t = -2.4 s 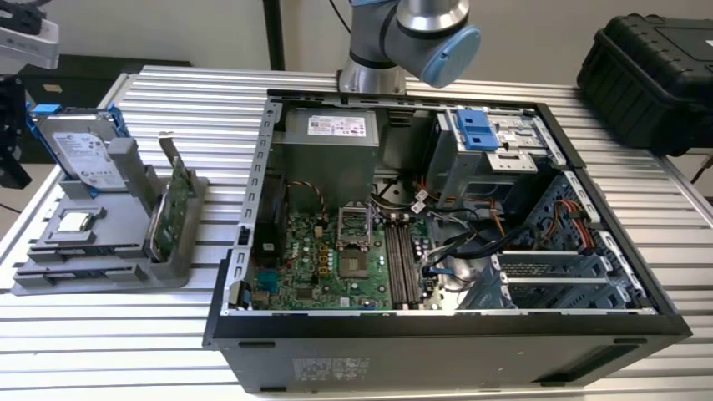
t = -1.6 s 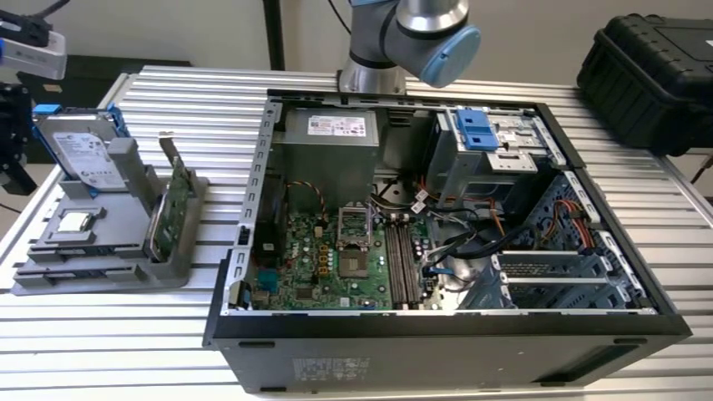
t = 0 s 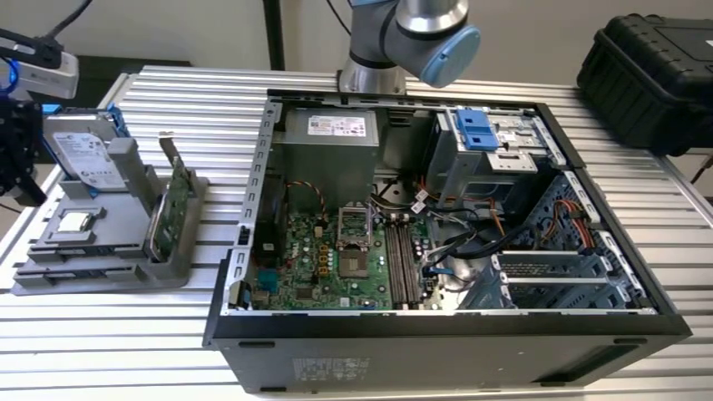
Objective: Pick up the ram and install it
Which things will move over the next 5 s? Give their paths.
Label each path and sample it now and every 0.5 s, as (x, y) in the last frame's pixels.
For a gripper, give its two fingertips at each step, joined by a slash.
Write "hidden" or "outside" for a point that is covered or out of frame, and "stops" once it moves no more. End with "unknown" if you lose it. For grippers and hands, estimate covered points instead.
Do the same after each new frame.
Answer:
gripper: (35, 203)/(35, 203) (38, 206)/(38, 206) (40, 208)/(40, 208) (43, 211)/(43, 211) (45, 213)/(45, 213) (48, 216)/(48, 216) (50, 219)/(50, 219) stops

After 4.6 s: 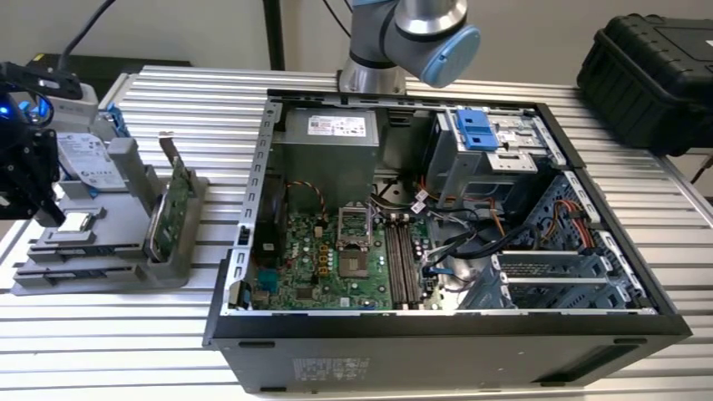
gripper: (54, 223)/(54, 223) (54, 223)/(54, 223) (54, 223)/(54, 223) (54, 223)/(54, 223) (66, 189)/(28, 248) (66, 189)/(28, 248) (66, 190)/(29, 248) (67, 191)/(31, 250) stops

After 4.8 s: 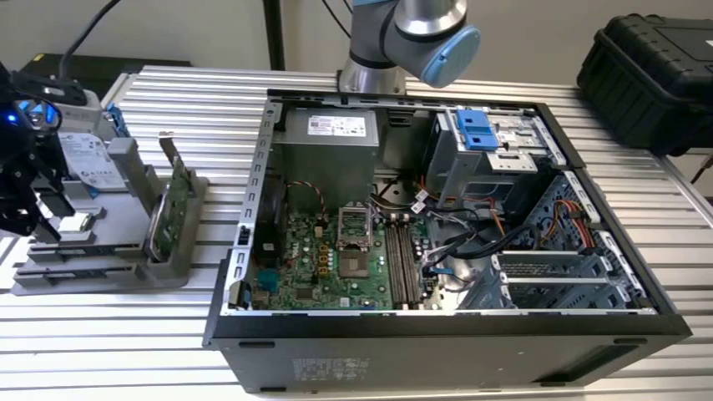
gripper: (68, 194)/(35, 252) (68, 194)/(35, 253) (69, 195)/(36, 254) (70, 197)/(39, 255) (72, 199)/(43, 257) (73, 199)/(43, 257) (73, 200)/(44, 258) (74, 202)/(46, 260) (75, 205)/(47, 262) stops

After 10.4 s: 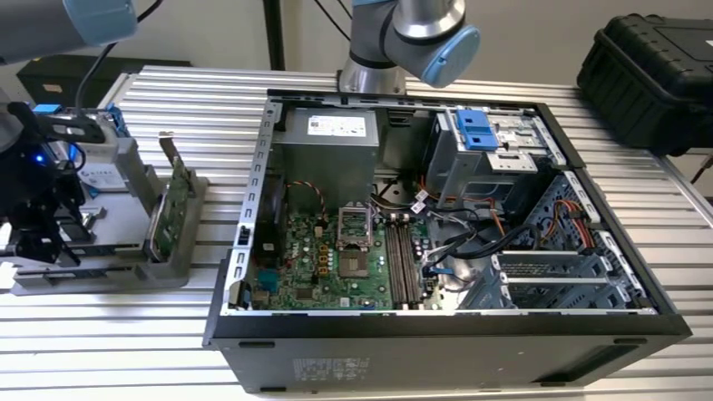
gripper: (84, 220)/(57, 278) (85, 222)/(59, 279) (86, 223)/(60, 280) (86, 224)/(61, 281) (87, 226)/(61, 283) (86, 230)/(61, 288) (86, 233)/(60, 291) (87, 235)/(62, 293) stops

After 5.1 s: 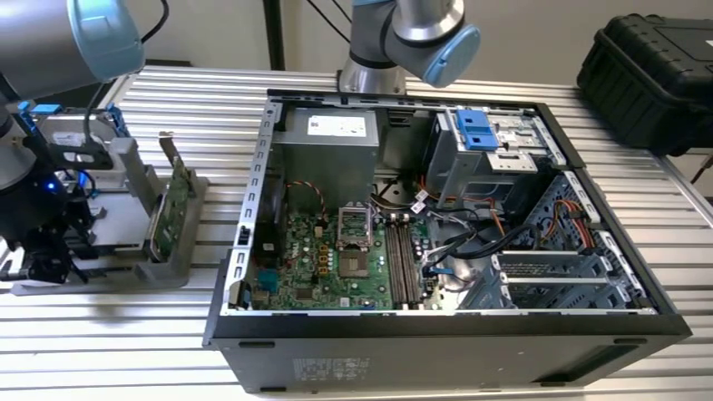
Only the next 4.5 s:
gripper: (91, 239)/(66, 296) (91, 240)/(67, 298) (92, 241)/(68, 299) (92, 242)/(68, 299) (92, 242)/(68, 299) (92, 241)/(69, 298) (93, 240)/(69, 298) (92, 241)/(69, 299) (92, 241)/(69, 299) (86, 274)/(86, 274)

